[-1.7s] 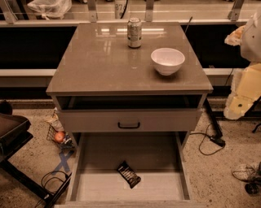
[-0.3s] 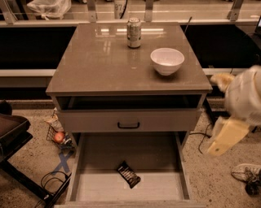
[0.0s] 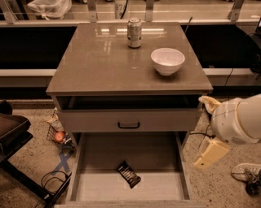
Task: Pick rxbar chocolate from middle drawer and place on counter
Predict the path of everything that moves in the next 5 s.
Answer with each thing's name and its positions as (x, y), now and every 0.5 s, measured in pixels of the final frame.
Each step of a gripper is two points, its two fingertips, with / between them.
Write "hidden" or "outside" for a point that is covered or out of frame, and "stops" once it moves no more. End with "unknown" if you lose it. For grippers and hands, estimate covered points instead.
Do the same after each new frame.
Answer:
robot gripper: (199, 99)/(195, 166) (192, 106)/(176, 165) (190, 107)/(168, 161) (185, 114)/(160, 165) (171, 136)/(143, 182) (158, 150)/(128, 191) (152, 151)/(121, 189) (147, 151)/(118, 187) (143, 152)/(115, 186) (139, 153)/(113, 184) (137, 156)/(113, 185)

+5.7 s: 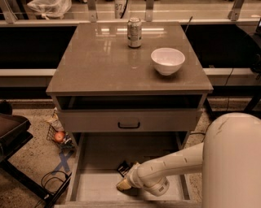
black rxbar chocolate bar: (129, 175) (128, 176) (128, 176) (135, 167) (141, 157) (150, 145) (158, 132) (163, 132) (163, 130) (154, 118) (132, 89)
robot gripper: (135, 163)/(117, 186) (131, 168)/(117, 184) (128, 173)/(121, 180) (135, 162)/(128, 170) (141, 152)/(134, 161) (149, 138)/(143, 148) (157, 125)/(150, 137) (162, 124)/(155, 138) (162, 120)/(155, 135) (153, 109)/(146, 122) (130, 84)/(125, 93)

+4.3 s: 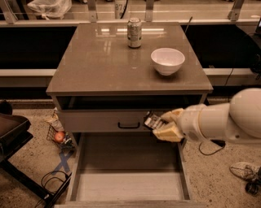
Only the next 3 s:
black rxbar chocolate bar: (161, 127) (139, 99) (118, 70) (99, 58) (93, 54) (89, 54) (88, 54)
robot gripper: (161, 117)/(153, 132) (138, 92)/(132, 103) (115, 67)/(111, 74) (96, 55)/(91, 61) (89, 52)/(84, 57) (86, 51)/(81, 56) (84, 52)/(80, 57)

